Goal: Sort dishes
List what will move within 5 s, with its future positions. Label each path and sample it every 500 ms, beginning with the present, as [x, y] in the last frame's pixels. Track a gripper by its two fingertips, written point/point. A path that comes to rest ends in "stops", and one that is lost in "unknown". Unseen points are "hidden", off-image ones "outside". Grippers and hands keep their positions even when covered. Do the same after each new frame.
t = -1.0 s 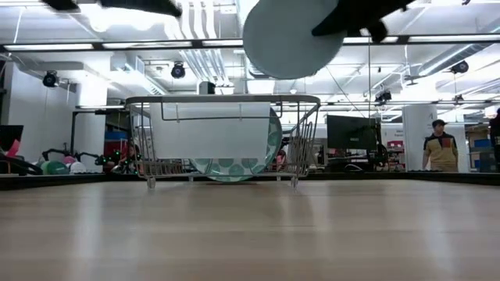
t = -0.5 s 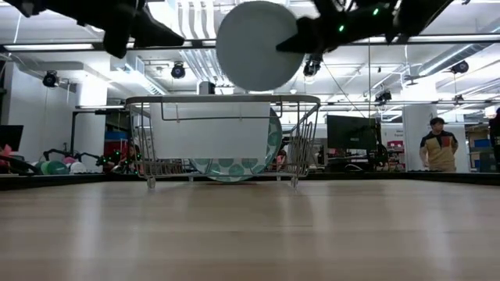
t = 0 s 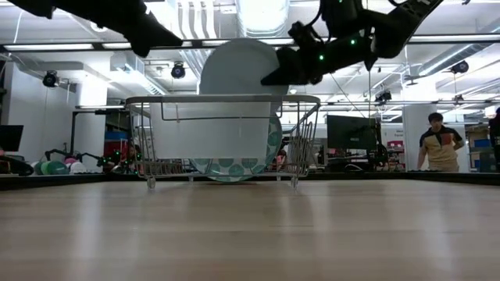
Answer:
light blue plate: [244, 83] [241, 103] [242, 117] [239, 125] [236, 132] [232, 138] [230, 142] stops
left gripper: [184, 42]/[180, 44] [195, 47]/[191, 50] [213, 47]/[209, 49] [230, 46]/[226, 48] [235, 29]/[230, 31] [241, 12]/[235, 15] [223, 9]/[217, 12] [170, 26]/[166, 29] [137, 53]/[134, 56] [126, 81]/[121, 83] [117, 81]/[112, 84]
right gripper: [261, 82]/[263, 84] [262, 99]/[265, 101] [269, 111]/[271, 112] [267, 108]/[270, 110] [264, 87]/[267, 90] [261, 66]/[265, 70] [280, 48]/[285, 53] [335, 36]/[338, 40] [379, 37]/[382, 42] [394, 50]/[396, 54] [394, 54]/[397, 59]

